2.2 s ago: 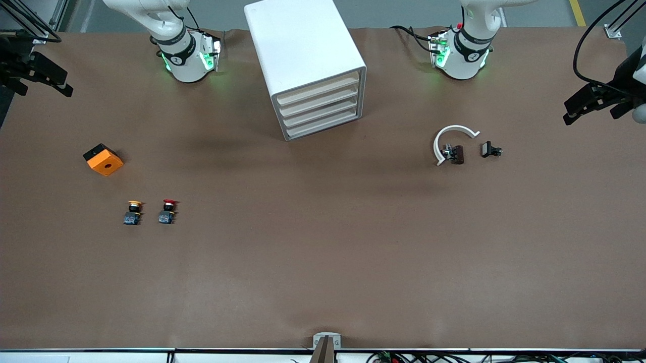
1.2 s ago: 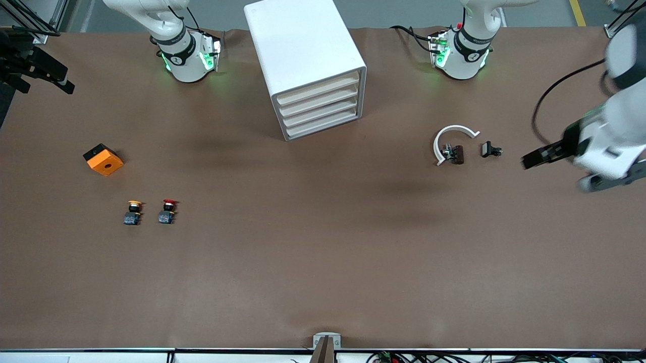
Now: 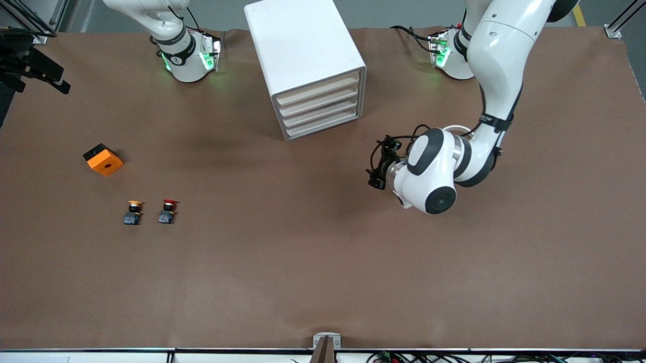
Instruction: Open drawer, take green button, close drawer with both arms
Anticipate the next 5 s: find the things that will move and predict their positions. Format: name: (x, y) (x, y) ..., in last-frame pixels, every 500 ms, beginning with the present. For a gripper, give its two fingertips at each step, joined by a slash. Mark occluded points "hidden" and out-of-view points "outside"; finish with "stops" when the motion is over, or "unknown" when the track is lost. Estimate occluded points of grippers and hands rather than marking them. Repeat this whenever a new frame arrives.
white drawer: (313, 96) (313, 96) (313, 96) (313, 96) (313, 96) (313, 96) (313, 96) (314, 98) (315, 102) (318, 108) (322, 118)
green push button: hidden hidden hidden hidden hidden hidden hidden hidden (335, 106) (337, 112) (342, 123)
robot's left gripper: (367, 169)/(377, 143) (337, 161)/(344, 136) (330, 161)/(332, 139) (318, 143)/(316, 125) (313, 132)/(311, 117) (311, 122)/(310, 110) (309, 115)/(308, 109) (313, 124)/(313, 119) (314, 126)/(314, 122) (317, 135)/(317, 131) (322, 146)/(321, 143)
robot's right gripper: (26, 89)/(68, 91) (52, 118)/(89, 120) (59, 133)/(96, 135) (52, 134)/(88, 136) (72, 129)/(107, 140) (97, 123)/(127, 143) (99, 122)/(127, 144) (119, 120)/(143, 145) (136, 120)/(158, 147) (148, 121)/(168, 148) (158, 122)/(179, 149)

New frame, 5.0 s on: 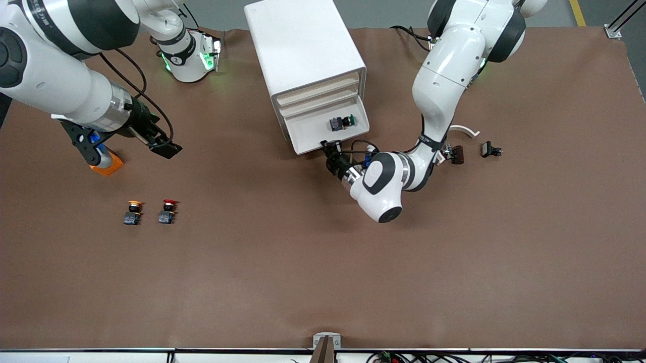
white drawer: (322, 118) (326, 127) (328, 132) stops
green push button: (342, 123) (347, 132) (348, 137) stops
robot's left gripper: (321, 146)/(321, 142) (326, 156)/(325, 152) (326, 164)/(325, 159) (330, 182)/(329, 160) (358, 196)/(363, 167) (405, 204)/(425, 178) (466, 197)/(500, 181) (524, 177)/(563, 164) (529, 166)/(568, 158) (524, 157)/(564, 151) (491, 151)/(529, 148)
robot's right gripper: (158, 122)/(179, 149) (168, 121)/(188, 149) (176, 122)/(195, 150) (200, 123)/(218, 152) (234, 125)/(250, 153) (285, 124)/(296, 151) (307, 129)/(315, 156) (327, 125)/(336, 151) (333, 127)/(342, 151) (335, 131)/(344, 155) (339, 132)/(346, 148)

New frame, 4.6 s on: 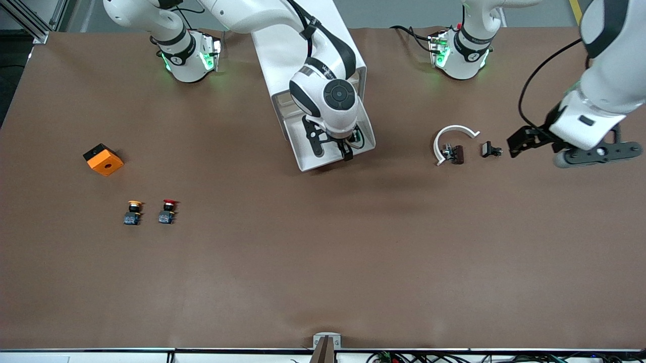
white drawer: (328, 132) (328, 132) (328, 132) (328, 132) (328, 132) (328, 132) (328, 132) (322, 119) (316, 103) (313, 96) (313, 96)
green push button: (348, 138) (349, 139) (350, 139) (334, 147) (281, 152) (229, 159) (199, 164) (183, 173) (185, 185) (194, 194) (205, 198)
robot's left gripper: (514, 155)/(553, 150) (482, 150)/(520, 148) (442, 151)/(475, 151) (409, 158)/(439, 159) (367, 171)/(395, 170) (347, 176)/(373, 174) (335, 168)/(361, 164) (324, 153)/(349, 148) (313, 134)/(338, 128) (308, 124)/(331, 116) (313, 147)/(336, 136)
robot's right gripper: (335, 131)/(345, 155) (341, 134)/(346, 145) (343, 136)/(349, 147) (321, 142)/(332, 150) (265, 158)/(280, 161) (222, 173)/(237, 173) (190, 174)/(204, 173) (179, 181)/(191, 180) (179, 193)/(191, 192) (186, 202)/(198, 202) (202, 204)/(213, 205)

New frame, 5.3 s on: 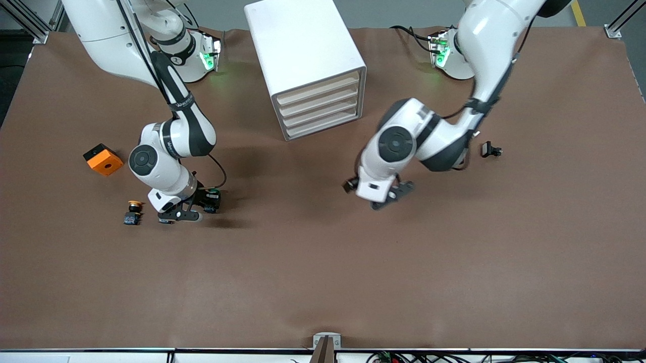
robot's left gripper: (353, 189)/(378, 174) (436, 221)/(462, 201) (488, 216)/(519, 199) (548, 182)/(585, 170) (564, 138)/(605, 128) (574, 125)/(617, 117) (572, 116)/(615, 110) (563, 111)/(606, 106) (552, 105)/(596, 101) (543, 102)/(587, 99) (546, 102)/(590, 99)
robot's right gripper: (205, 206)/(216, 206) (196, 208)/(206, 209) (196, 210)/(207, 211) (181, 211)/(206, 214) (160, 204)/(189, 206) (112, 178)/(146, 179) (88, 169)/(124, 170) (66, 150)/(104, 151) (38, 113)/(80, 115) (18, 109)/(61, 110) (21, 106)/(65, 105)

